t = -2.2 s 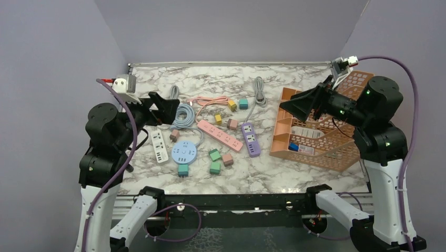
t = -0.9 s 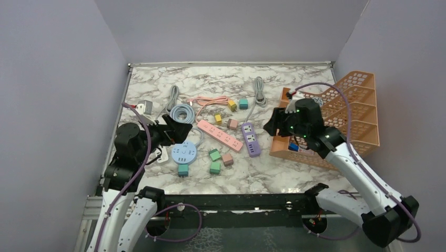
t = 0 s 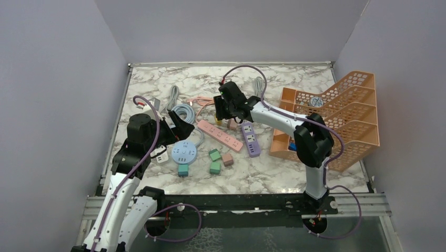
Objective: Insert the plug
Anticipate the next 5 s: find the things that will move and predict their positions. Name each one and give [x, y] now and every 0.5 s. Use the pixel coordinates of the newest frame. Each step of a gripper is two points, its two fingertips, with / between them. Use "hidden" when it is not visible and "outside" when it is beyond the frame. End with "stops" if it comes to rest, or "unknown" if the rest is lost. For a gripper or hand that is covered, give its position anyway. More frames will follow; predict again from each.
yellow plug adapter: [218, 119] hidden [217, 113] [220, 130] [223, 148] [220, 148] [220, 134] [219, 123] [219, 121] [226, 126] [243, 130]
robot's left gripper: [177, 130]/[193, 126] [177, 131]/[193, 126] [182, 128]/[197, 125] [210, 139]/[221, 138] [214, 141]/[223, 145] [217, 142]/[219, 144] [218, 133]/[219, 133] [218, 117]/[219, 116] [216, 117]/[217, 116] [210, 122]/[216, 120] [195, 129]/[209, 128]
robot's right gripper: [217, 116]/[227, 114] [215, 119]/[220, 118] [216, 115]/[221, 113] [229, 150]/[232, 148] [224, 148]/[225, 146] [221, 147]/[221, 145] [220, 137]/[221, 133] [219, 120]/[219, 120] [218, 118]/[218, 119] [222, 126]/[224, 126] [238, 126]/[243, 124]

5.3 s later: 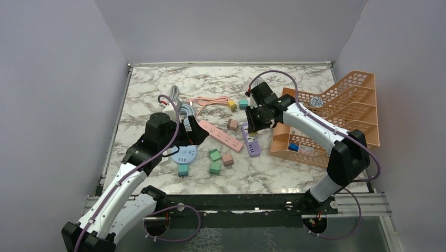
robot's left gripper: [192, 133]/[208, 133] [186, 139]/[203, 141] [184, 138]/[202, 140] [183, 138]/[201, 139] stops

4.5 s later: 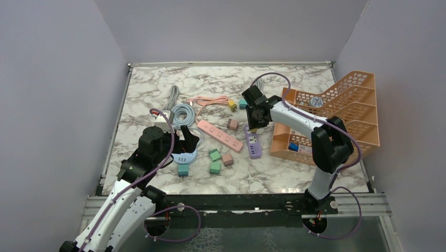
yellow plug adapter: [254, 129] [255, 128] [263, 122] stops
pink plug adapter: [233, 125] [233, 125] [233, 125] [233, 125] [233, 125] [233, 125] [233, 125] [229, 123] [224, 120] hidden hidden
purple power strip: [253, 142] [255, 140] [261, 134] stops
robot's left gripper: [180, 136]/[198, 138] [180, 137]/[198, 138] [181, 137]/[199, 138] [187, 139]/[204, 140] [194, 128]/[210, 125] [197, 131]/[210, 123] [199, 139]/[211, 128] [204, 131]/[216, 120] [209, 118]/[220, 111] [220, 119]/[225, 116] [221, 121]/[224, 120]
robot's right gripper: [252, 128]/[257, 128] [251, 129]/[256, 128] [262, 121]/[268, 121] [256, 112]/[269, 112] [235, 121]/[247, 121] [226, 121]/[240, 123] [229, 124]/[238, 125] [227, 123]/[236, 122] [223, 123]/[229, 119] stops

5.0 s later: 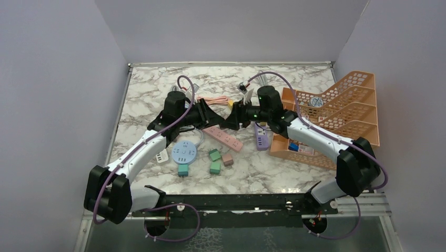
pink plug adapter: hidden [223, 127] [232, 114] [229, 112] [227, 110] [225, 114] [221, 122] [212, 127] [214, 127] hidden hidden
robot's left gripper: [221, 121]/[224, 119] [222, 123]/[225, 122] [226, 111]/[227, 112] [226, 108]/[226, 109] [223, 101]/[226, 105] [186, 111]/[200, 106] [170, 114]/[186, 109] [161, 108]/[179, 104] [162, 108]/[179, 104] [160, 108]/[177, 104] [157, 108]/[175, 103]
robot's right gripper: [221, 125]/[227, 121] [227, 125]/[236, 118] [233, 120]/[238, 114] [230, 113]/[229, 110] [228, 111]/[228, 109] [229, 117]/[233, 115] [220, 121]/[224, 118] [210, 129]/[213, 126] stops

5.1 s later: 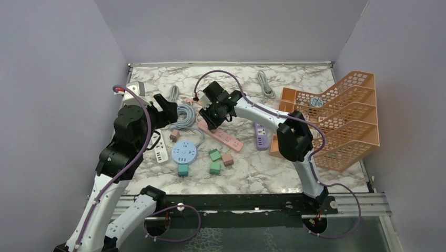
yellow plug adapter: hidden hidden hidden hidden hidden [232, 105] hidden hidden [225, 101] [218, 92] [217, 86]
robot's left gripper: [157, 108]/[175, 103] [152, 103]/[170, 98] [147, 98]/[166, 92] [147, 96]/[167, 90] [147, 91]/[166, 85] [160, 107]/[179, 101] [170, 116]/[188, 111] [172, 116]/[189, 111] [190, 107]/[205, 106] [203, 96]/[211, 98] [211, 91]/[214, 91]
robot's right gripper: [211, 129]/[214, 125] [209, 131]/[213, 127] [209, 133]/[213, 129] [208, 129]/[212, 126] [206, 124]/[217, 119] [225, 101]/[237, 99] [229, 109]/[237, 107] [229, 108]/[234, 106] [219, 97]/[223, 95] [218, 94]/[219, 93] [218, 90]/[218, 89]

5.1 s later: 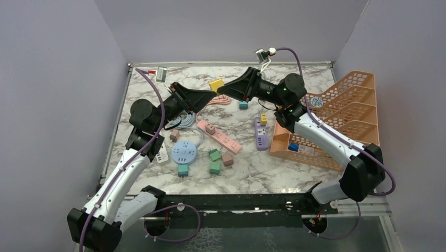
yellow plug adapter: [217, 86] [216, 86] [220, 103] [223, 125] [224, 128] [224, 130] [226, 133] [226, 140] [223, 137] [220, 135] [219, 133]
robot's left gripper: [212, 91]/[215, 91] [216, 92]/[218, 93] [217, 106]/[219, 109] [219, 125]/[220, 130] [223, 129]/[223, 134] [223, 131]/[223, 136] [212, 122]/[216, 135] [183, 107]/[197, 113] [183, 110]/[198, 115] [185, 111]/[200, 116] [187, 111]/[201, 117]
robot's right gripper: [218, 90]/[218, 89] [217, 92]/[217, 91] [222, 105]/[225, 96] [232, 121]/[233, 108] [225, 137]/[224, 123] [224, 135]/[224, 128] [226, 132]/[229, 127] [220, 137]/[224, 134] [220, 136]/[224, 133] [217, 135]/[221, 131] [217, 133]/[220, 130]

